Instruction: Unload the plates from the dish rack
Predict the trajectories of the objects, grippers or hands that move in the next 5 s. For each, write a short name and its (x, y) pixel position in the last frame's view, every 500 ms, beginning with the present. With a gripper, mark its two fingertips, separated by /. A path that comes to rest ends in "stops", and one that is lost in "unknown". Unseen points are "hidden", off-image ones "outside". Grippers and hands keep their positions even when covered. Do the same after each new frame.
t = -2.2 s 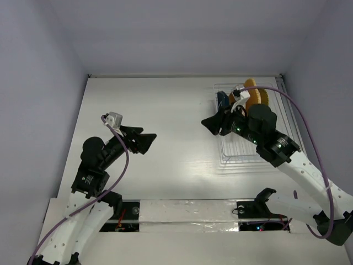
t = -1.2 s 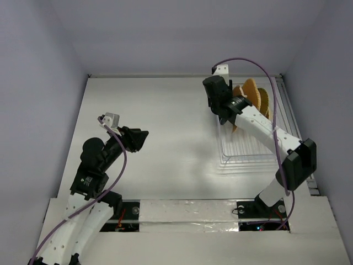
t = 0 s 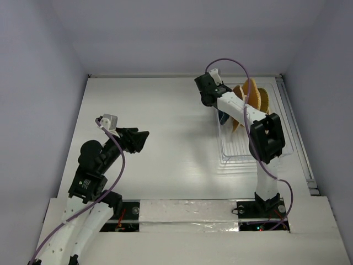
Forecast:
dark blue leaf-shaped plate: (223, 108) (223, 108) hidden (199, 100) (149, 118) (133, 126) (131, 128) stops
left gripper: (138, 129)/(149, 132) (137, 129)/(149, 133) (136, 129)/(150, 133) (132, 128)/(147, 131) (128, 127)/(141, 129) stops
right gripper: (219, 102)/(228, 99) (221, 100)/(225, 98) (219, 95)/(223, 93) (202, 97)/(205, 97) (159, 112)/(161, 114) (142, 119)/(147, 123) (138, 119)/(148, 125) (175, 106)/(181, 111) (221, 106)/(232, 107) (235, 106)/(244, 105) (237, 104)/(241, 103)

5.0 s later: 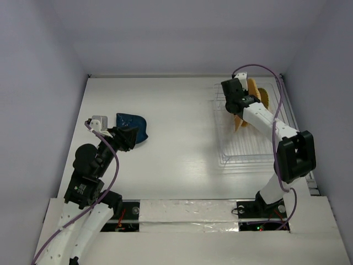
triangular wicker plate: (238, 107) (241, 97) (207, 109) (176, 126) (174, 130) stops
square wicker plate: (249, 102) (249, 102) (249, 102) (249, 102) (249, 102) (249, 102) (249, 102) (249, 102) (250, 101) (250, 99) (242, 91)
right gripper: (237, 104)/(241, 103) (241, 97)/(244, 97) (215, 109)/(218, 110) (188, 125)/(190, 127) (186, 131)/(190, 133) (187, 134)/(194, 136) (214, 120)/(226, 123) (247, 104)/(261, 107) (248, 103)/(257, 104) (249, 101)/(253, 101) (248, 98)/(250, 101)

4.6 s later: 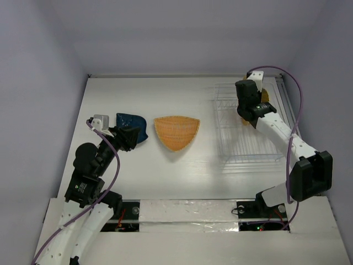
square wicker plate: (248, 99) (240, 89) (208, 97) (177, 117) (177, 124) (178, 128) stops
right gripper: (248, 102)/(252, 102) (248, 98)/(249, 101) (222, 106)/(223, 110) (191, 122)/(193, 124) (188, 129)/(191, 132) (184, 131)/(193, 137) (182, 134)/(195, 141) (184, 136)/(195, 141) (187, 135)/(197, 138) (213, 119)/(221, 123) (241, 112)/(250, 114)

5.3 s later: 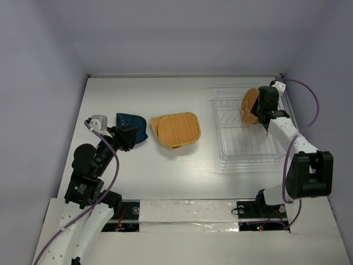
round orange wicker plate: (252, 106) (253, 106) hidden (251, 87) (193, 111) (176, 122) (178, 126) stops
right gripper: (251, 112)/(261, 113) (250, 112)/(256, 113) (250, 112)/(254, 112) (251, 107)/(254, 109) (200, 118)/(204, 120) (185, 125)/(189, 127) (185, 127)/(191, 130) (189, 126)/(200, 131) (209, 115)/(213, 121) (247, 107)/(255, 110) (257, 107)/(266, 107)

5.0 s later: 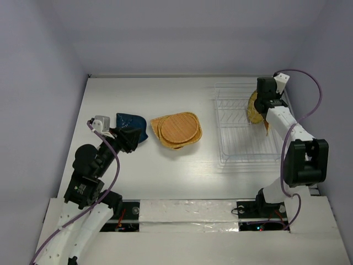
round green-rimmed woven plate: (259, 105) (259, 105) hidden (230, 93) (174, 116) (175, 125) stops
left gripper: (131, 128)/(141, 130) (131, 128)/(141, 130) (131, 128)/(141, 130) (131, 127)/(141, 130) (131, 127)/(141, 129) (131, 127)/(141, 129) (131, 127)/(141, 129) (131, 127)/(140, 129) (132, 131)/(141, 134) (132, 139)/(141, 144) (130, 144)/(140, 150)
right gripper: (256, 107)/(266, 107) (258, 105)/(263, 105) (258, 101)/(261, 101) (235, 101)/(238, 104) (186, 114)/(189, 116) (187, 122)/(190, 124) (188, 120)/(195, 125) (209, 116)/(219, 122) (247, 113)/(258, 116) (260, 112)/(272, 112) (261, 111)/(270, 110)

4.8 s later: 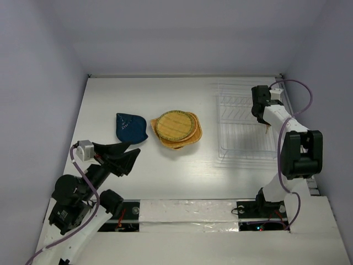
fish-shaped wicker plate: (266, 112) (266, 112) (267, 112) (270, 112) (250, 109) hidden (267, 108) (266, 107) (269, 102) hidden (251, 107)
white wire dish rack: (253, 120) (252, 121) (252, 122) (254, 121) (237, 120) (245, 120) (247, 116) (247, 117) (250, 113) (242, 113) (236, 114)
left gripper: (131, 144)/(140, 150) (130, 144)/(139, 150) (130, 144)/(139, 151) (130, 144)/(140, 151) (132, 143)/(142, 149) (134, 142)/(145, 147) stops
right gripper: (261, 112)/(271, 112) (262, 109)/(269, 108) (263, 108)/(267, 106) (265, 109)/(269, 107) (253, 110)/(257, 109) (259, 109)/(263, 108) (263, 109)/(267, 108) (266, 116)/(270, 115) (269, 115)/(273, 114) (256, 109)/(267, 104) (243, 102)/(266, 93)

